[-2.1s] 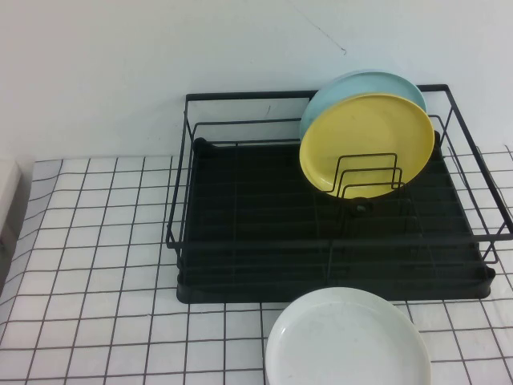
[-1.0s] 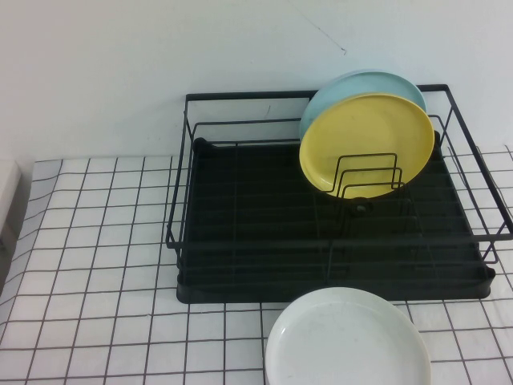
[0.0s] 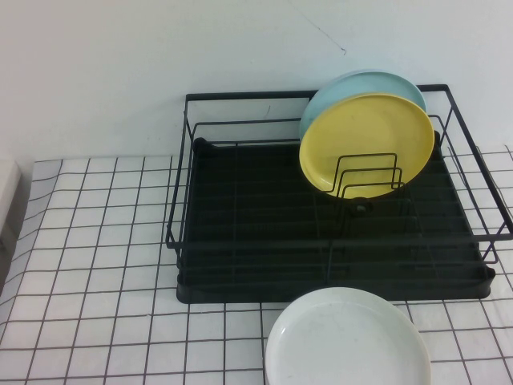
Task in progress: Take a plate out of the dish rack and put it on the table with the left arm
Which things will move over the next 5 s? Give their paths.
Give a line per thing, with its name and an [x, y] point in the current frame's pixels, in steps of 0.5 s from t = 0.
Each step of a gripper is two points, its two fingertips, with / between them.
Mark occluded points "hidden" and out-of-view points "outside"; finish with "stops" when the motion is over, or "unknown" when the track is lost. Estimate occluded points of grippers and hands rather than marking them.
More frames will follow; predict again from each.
yellow plate: [366, 145] [366, 145] [366, 145] [366, 145] [366, 145] [366, 145] [366, 145] [366, 145] [366, 145] [366, 146] [368, 122]
robot's left gripper: outside outside outside outside outside outside [43, 200]/[43, 200] [180, 73]/[196, 89] [315, 87]/[328, 120] [324, 103]/[337, 129] [326, 109]/[327, 111]

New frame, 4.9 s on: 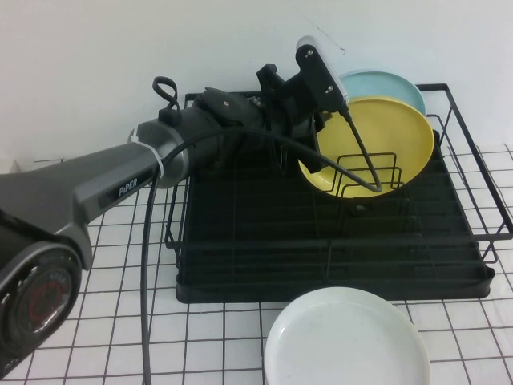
yellow plate: [366, 148] [378, 19] [359, 188] [347, 302] [345, 334] [348, 356] stops
robot's left gripper: [325, 113]/[326, 116] outside [308, 84]/[310, 85] [284, 275]/[286, 275] [279, 304]/[280, 304] [278, 293]/[310, 310] [262, 186]/[263, 187] [120, 87]/[121, 88] [115, 96]/[116, 96] [28, 256]/[28, 256] outside

